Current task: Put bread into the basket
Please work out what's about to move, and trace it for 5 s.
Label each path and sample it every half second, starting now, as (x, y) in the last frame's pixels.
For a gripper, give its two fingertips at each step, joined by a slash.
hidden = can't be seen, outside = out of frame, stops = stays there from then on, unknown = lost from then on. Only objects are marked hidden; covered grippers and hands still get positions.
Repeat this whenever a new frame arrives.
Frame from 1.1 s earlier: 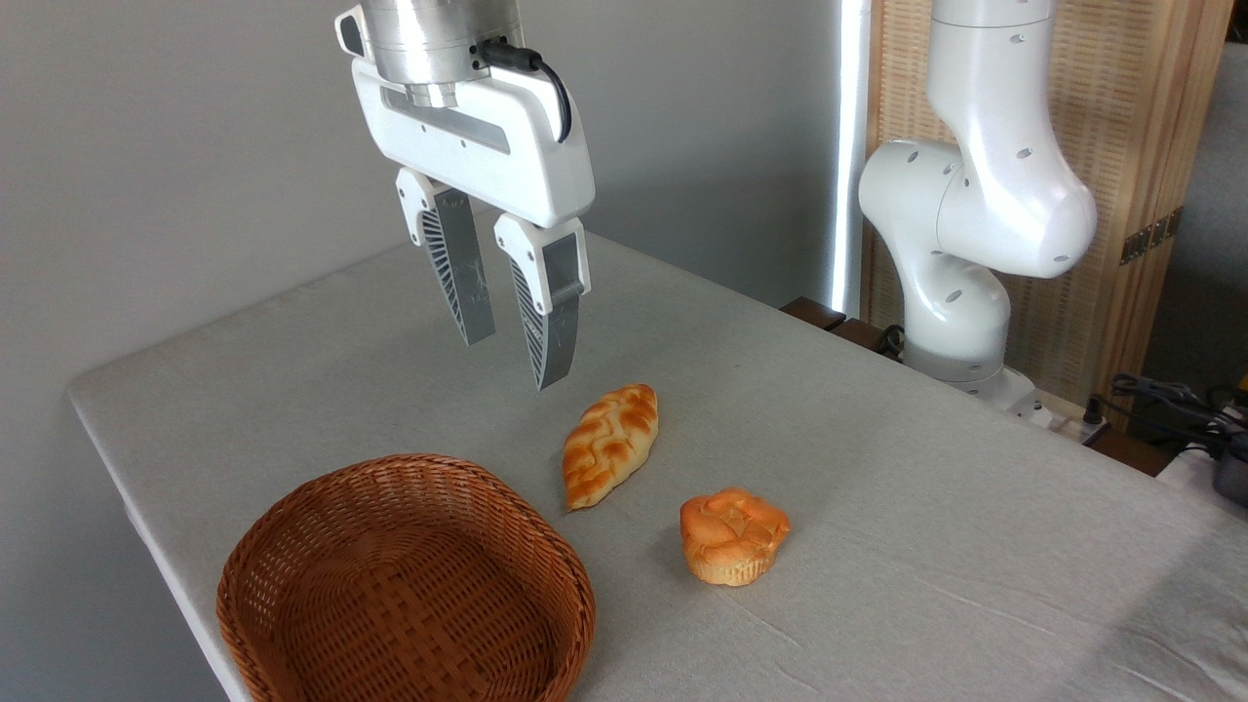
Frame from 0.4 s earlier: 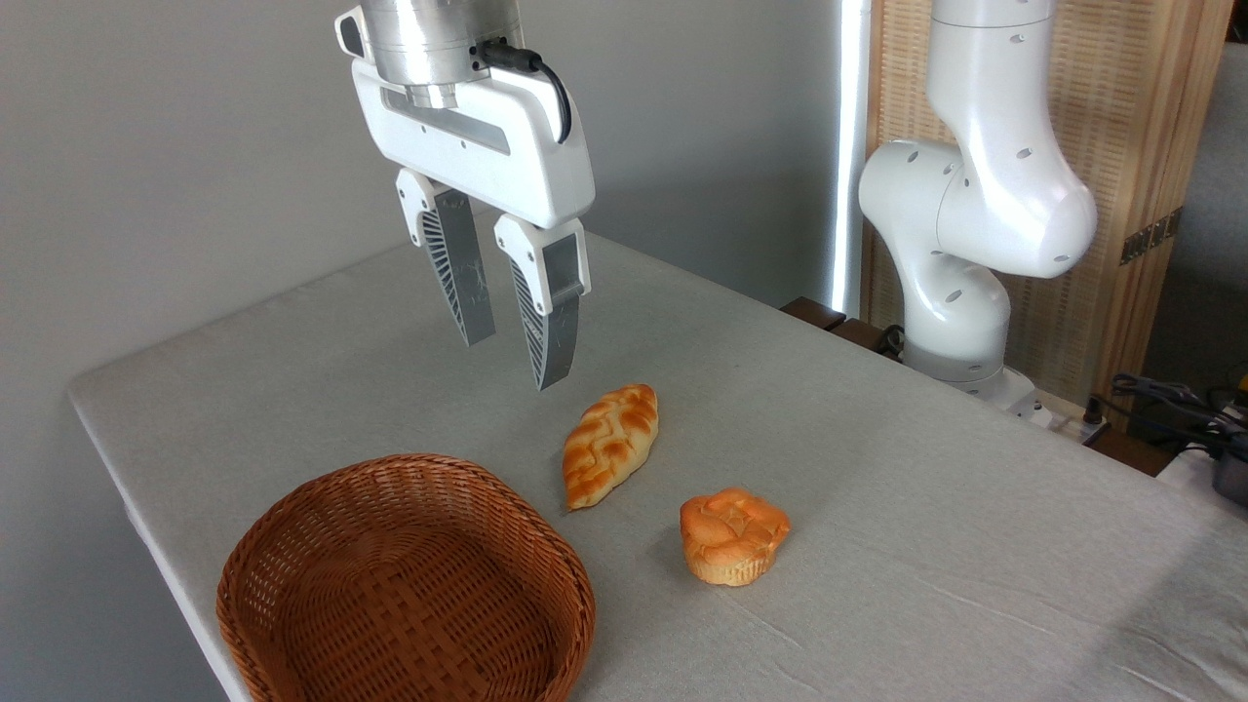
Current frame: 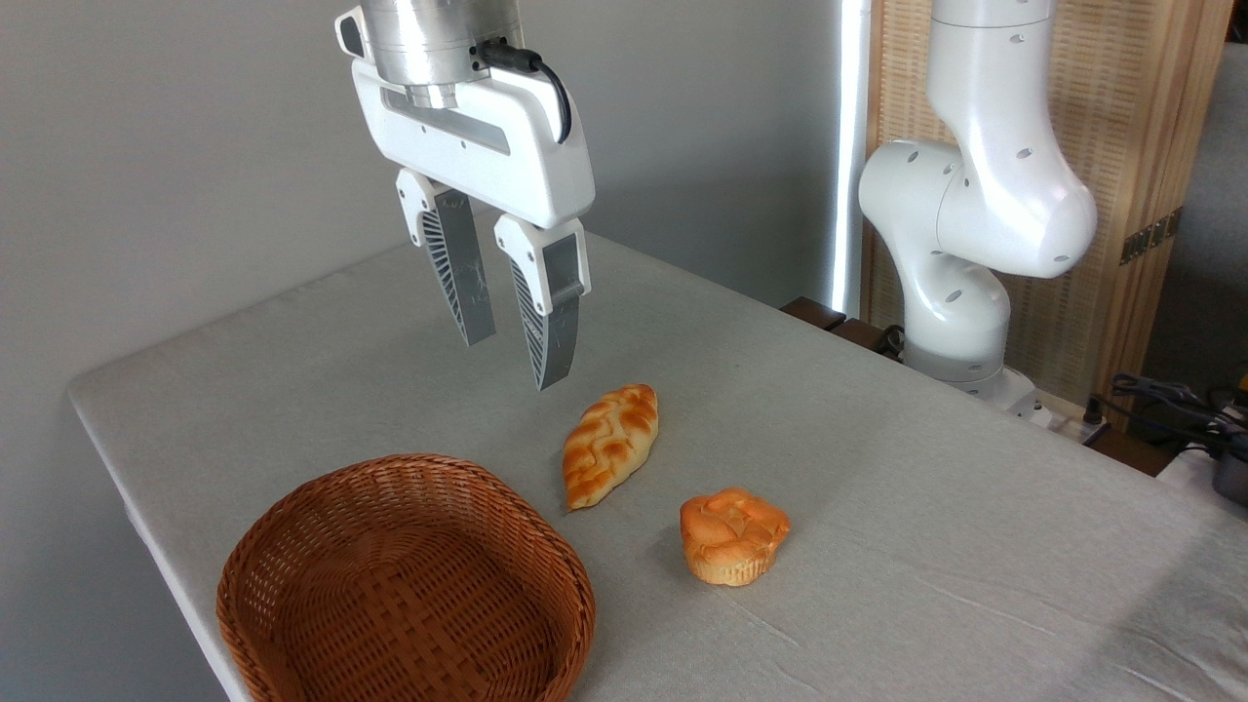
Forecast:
robot gripper: (480, 341)/(554, 384) (480, 341)/(554, 384) (473, 346)/(544, 391) (467, 353)/(535, 400) (479, 361)/(546, 407) (521, 374)/(587, 415) (586, 406)/(653, 435) (604, 416)/(673, 448) (618, 425)/(684, 456) (612, 422)/(676, 451) (587, 426)/(653, 457)

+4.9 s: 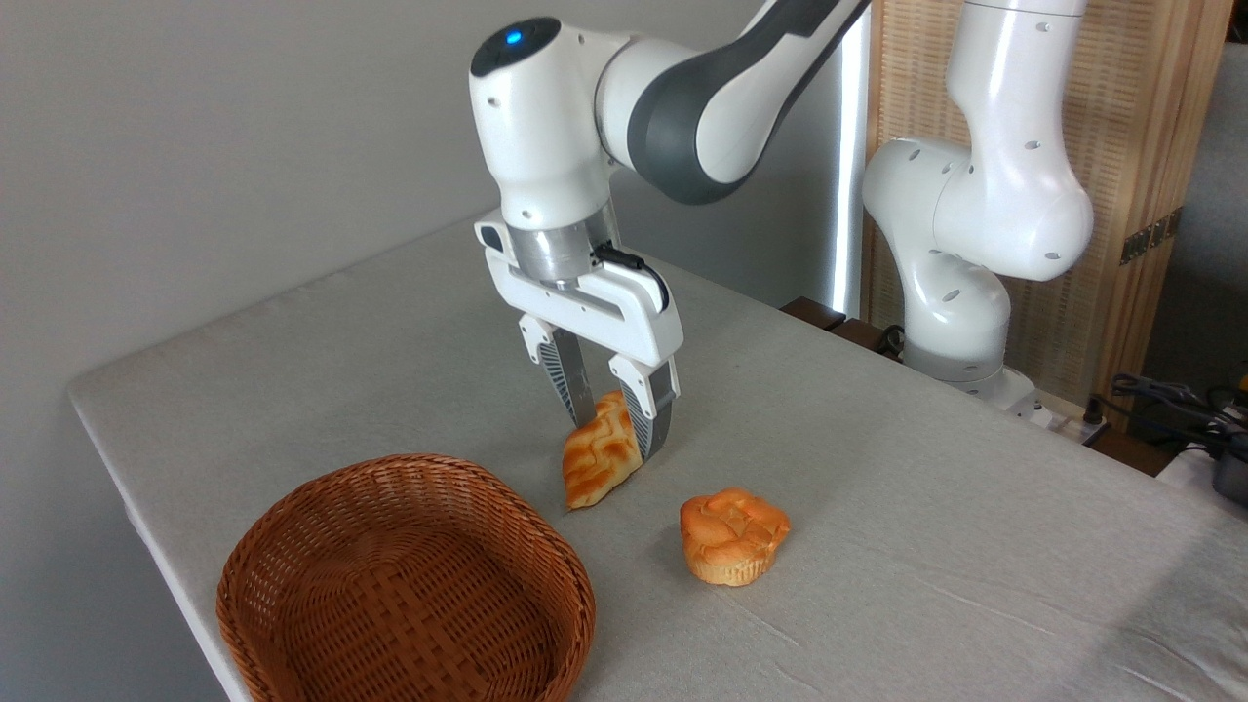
braided bread loaf: (610, 445) (605, 437) (608, 443) (569, 412) (481, 427) (371, 489) (349, 519) (338, 553) stops
robot gripper: (587, 425)/(653, 456) (589, 435)/(649, 464) (599, 437)/(632, 452) (560, 400)/(589, 415) (473, 411)/(499, 427) (367, 472)/(388, 493) (356, 480)/(383, 508) (375, 455)/(420, 494) (408, 422)/(467, 461) (446, 387)/(516, 424) (476, 359)/(556, 394)

